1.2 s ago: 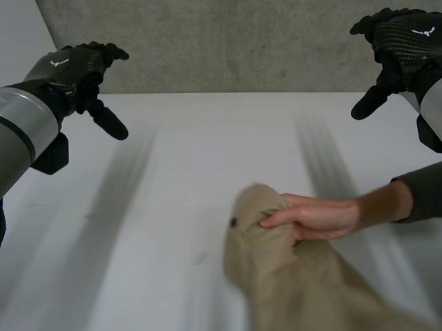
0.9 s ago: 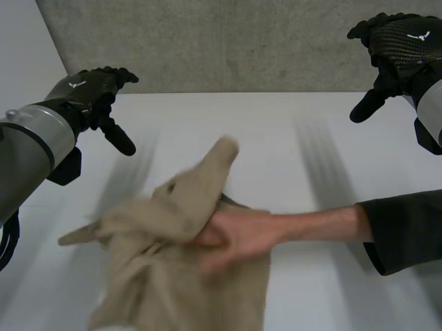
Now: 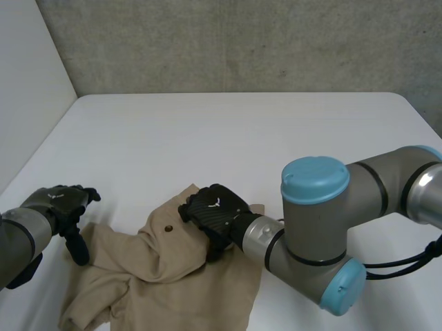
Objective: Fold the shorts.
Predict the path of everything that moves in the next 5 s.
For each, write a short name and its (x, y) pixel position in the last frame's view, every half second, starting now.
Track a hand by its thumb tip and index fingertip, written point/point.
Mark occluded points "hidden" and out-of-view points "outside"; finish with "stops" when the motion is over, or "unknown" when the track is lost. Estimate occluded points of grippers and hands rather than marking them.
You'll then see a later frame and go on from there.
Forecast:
khaki shorts: (168, 276) (181, 239) (240, 155) (249, 184) (249, 169) (249, 177) (248, 177) (245, 177) (247, 181) (253, 196) (258, 210)
left robot hand: (83, 261)/(99, 199) (100, 181)/(100, 164) (149, 82)/(146, 52) (171, 111)/(174, 74) (179, 112)/(185, 50) (173, 173)/(179, 114) (179, 259)/(185, 219) (185, 262)/(190, 224) (189, 258)/(196, 220) (181, 233)/(191, 199) (173, 208)/(185, 177)
right robot hand: (210, 259)/(184, 219) (244, 161)/(232, 136) (363, 42)/(355, 19) (328, 94)/(316, 61) (304, 123)/(291, 67) (327, 180)/(307, 133) (335, 213)/(318, 188) (332, 200)/(321, 183) (336, 201)/(324, 184) (345, 209)/(331, 190) (355, 216)/(338, 195)

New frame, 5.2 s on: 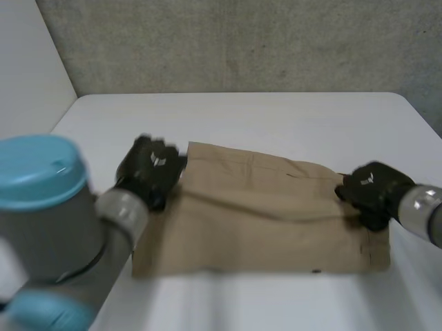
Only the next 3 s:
khaki shorts: (261, 217) (262, 202) (262, 190) (286, 194) (301, 199) (270, 203) (251, 205)
left robot hand: (169, 197)/(182, 167) (183, 164)/(199, 118) (189, 151)/(207, 90) (178, 179)/(195, 114) (173, 189)/(188, 120) (195, 183)/(207, 115) (208, 179)/(219, 112)
right robot hand: (359, 220)/(341, 198) (356, 181)/(342, 141) (355, 181)/(342, 130) (391, 205)/(380, 177) (401, 188)/(392, 170) (317, 190)/(301, 146) (267, 192)/(247, 132)

